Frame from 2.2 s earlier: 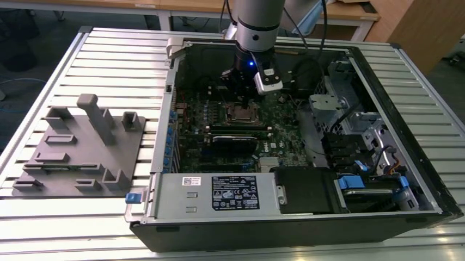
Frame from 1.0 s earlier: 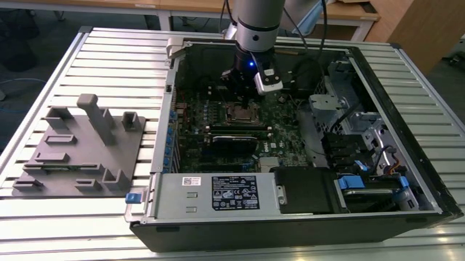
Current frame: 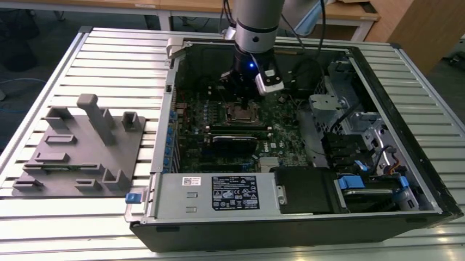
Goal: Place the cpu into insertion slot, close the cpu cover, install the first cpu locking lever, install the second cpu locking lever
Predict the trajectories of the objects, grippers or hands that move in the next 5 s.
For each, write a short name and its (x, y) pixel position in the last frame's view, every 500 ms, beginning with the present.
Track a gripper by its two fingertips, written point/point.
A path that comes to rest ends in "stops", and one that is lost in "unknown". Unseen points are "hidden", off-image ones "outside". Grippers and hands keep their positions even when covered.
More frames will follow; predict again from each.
gripper: (244, 112)/(244, 112) (241, 112)/(241, 112) (238, 113)/(238, 113) (235, 113)/(235, 113) (232, 114)/(232, 114) stops

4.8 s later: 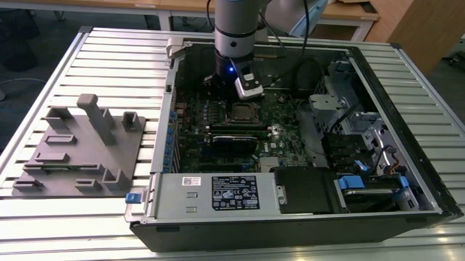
gripper: (230, 114)/(229, 114) (230, 113)/(230, 113) (230, 113)/(230, 113) (231, 113)/(231, 113) (233, 113)/(233, 113) (238, 113)/(238, 113) (242, 113)/(242, 113) stops

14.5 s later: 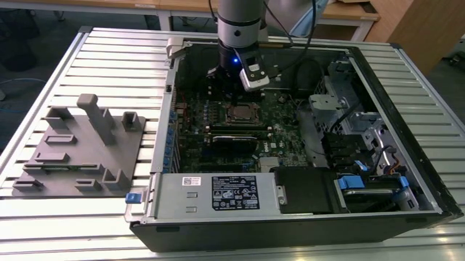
gripper: (235, 109)/(234, 109) (234, 109)/(234, 109) (231, 109)/(231, 109) (230, 109)/(230, 109) (230, 108)/(230, 108) (231, 106)/(231, 106) (231, 105)/(231, 105) (231, 105)/(231, 105) (230, 105)/(230, 105) (227, 105)/(227, 105) (224, 105)/(224, 105)

